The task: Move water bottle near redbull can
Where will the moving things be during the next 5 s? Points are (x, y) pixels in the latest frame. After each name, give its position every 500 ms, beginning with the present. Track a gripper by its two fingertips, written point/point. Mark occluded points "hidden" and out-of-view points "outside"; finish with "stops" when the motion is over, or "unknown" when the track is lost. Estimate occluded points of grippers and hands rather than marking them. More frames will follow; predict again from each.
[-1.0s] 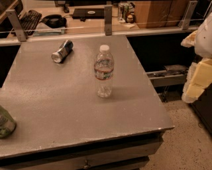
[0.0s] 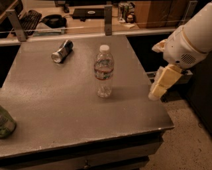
clear plastic water bottle: (104, 72) (104, 72) (104, 72) (105, 71) (106, 68) (110, 59) (111, 57) (107, 52) (97, 44) (87, 33) (79, 31)
robot gripper with yellow fingers: (152, 97)/(153, 49) (131, 99)/(133, 53) (113, 97)/(117, 53) (100, 90)/(106, 53) (97, 77)/(104, 55) (102, 65)/(110, 46) (103, 62)/(111, 44) (99, 57)/(107, 40) (90, 48)/(98, 33) (80, 37)/(88, 23) (72, 34)/(79, 21)

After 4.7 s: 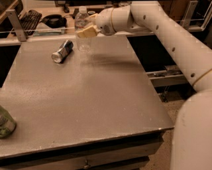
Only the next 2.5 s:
clear plastic water bottle: (83, 30) (76, 32) (74, 35) stops
robot gripper with yellow fingers: (77, 33)/(84, 20) (70, 35)/(77, 22) (67, 37)/(75, 24) (68, 39)/(75, 26) (68, 43)/(74, 24) (68, 47)/(74, 22)

